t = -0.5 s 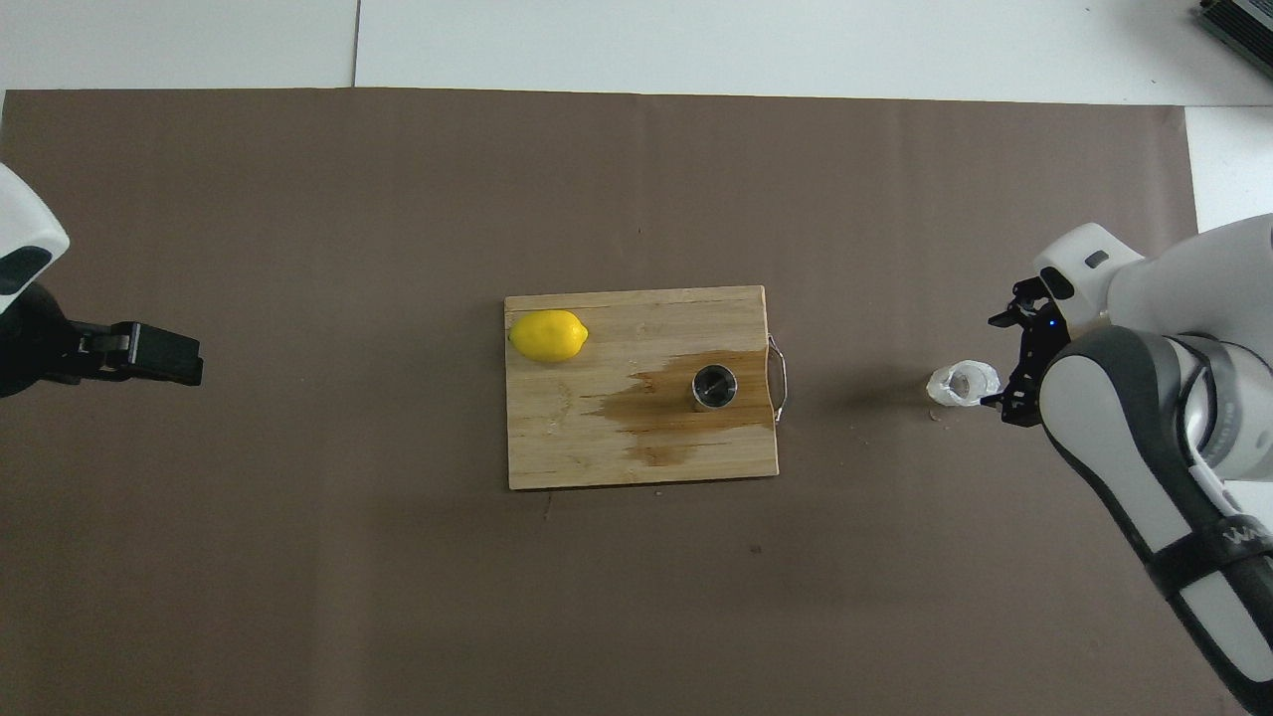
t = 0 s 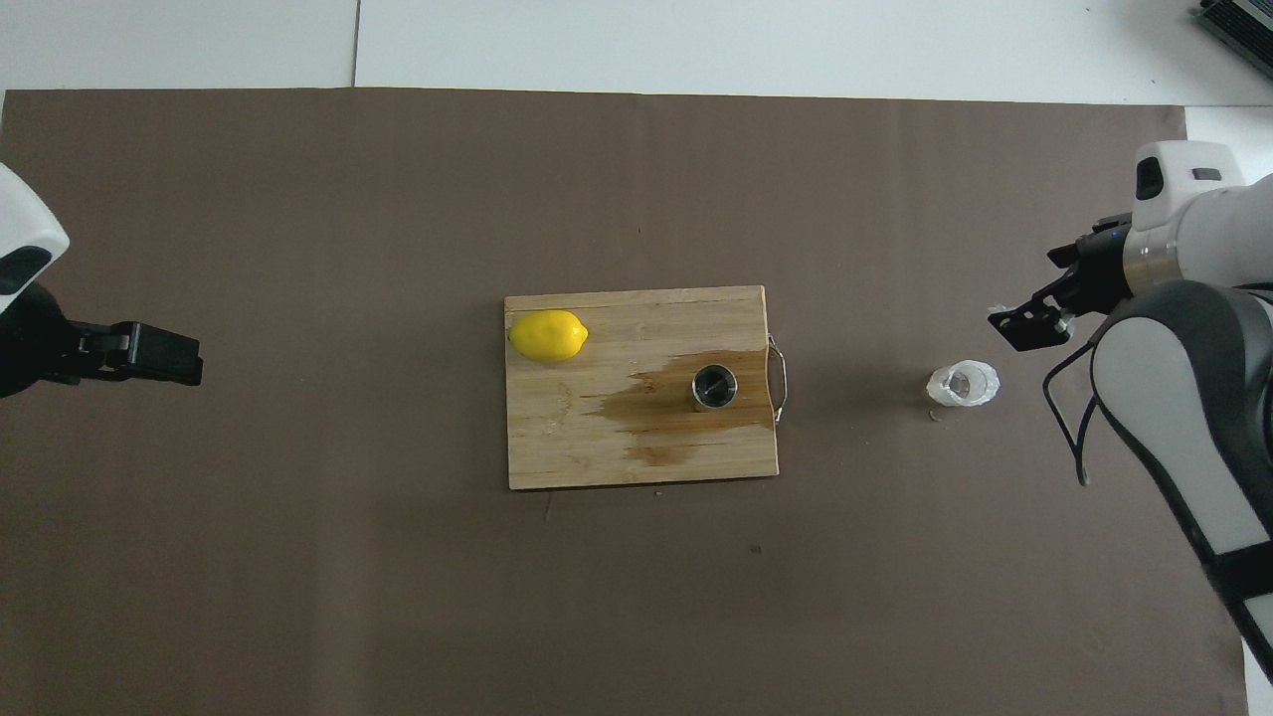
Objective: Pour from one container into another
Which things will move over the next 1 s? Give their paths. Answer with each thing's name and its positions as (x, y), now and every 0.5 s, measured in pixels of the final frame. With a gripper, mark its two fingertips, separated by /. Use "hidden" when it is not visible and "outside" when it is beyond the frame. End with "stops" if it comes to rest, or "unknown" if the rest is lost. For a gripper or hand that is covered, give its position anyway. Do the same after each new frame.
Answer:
robot's right gripper: (1056, 263)/(1001, 321) (1129, 293)/(1036, 294) (1220, 308)/(1109, 297)

